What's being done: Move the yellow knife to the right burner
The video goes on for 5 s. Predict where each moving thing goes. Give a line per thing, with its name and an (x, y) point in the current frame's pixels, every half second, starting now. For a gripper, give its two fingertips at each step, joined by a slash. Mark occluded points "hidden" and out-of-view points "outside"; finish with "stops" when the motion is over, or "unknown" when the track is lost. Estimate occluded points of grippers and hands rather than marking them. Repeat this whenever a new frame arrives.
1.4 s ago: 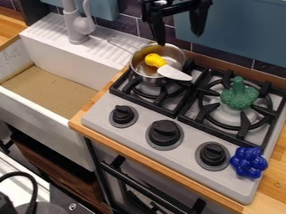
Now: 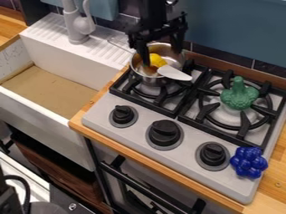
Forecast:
yellow-handled toy knife: (167, 68) (167, 68) (167, 68) (169, 68) (174, 63) (173, 51) (164, 31) (169, 39) (192, 62) (213, 85) (225, 107)
black robot gripper: (147, 65)/(178, 53) (148, 69)/(177, 57) (150, 75)/(177, 63) (154, 76)/(178, 66) (160, 71)/(175, 61) (159, 58)/(172, 48) (150, 42)/(162, 32) (155, 51)/(166, 39) (175, 77)/(186, 62) (195, 99)/(205, 83) (208, 120)/(217, 104)

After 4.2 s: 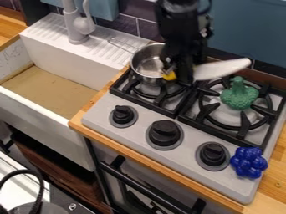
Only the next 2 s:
yellow-handled toy knife: (206, 71) (218, 94) (224, 109) (223, 114) (223, 114)
black robot gripper: (188, 87)/(198, 71) (200, 107)/(210, 91) (206, 121)/(218, 102) (202, 122)/(221, 97) (203, 117)/(223, 93)

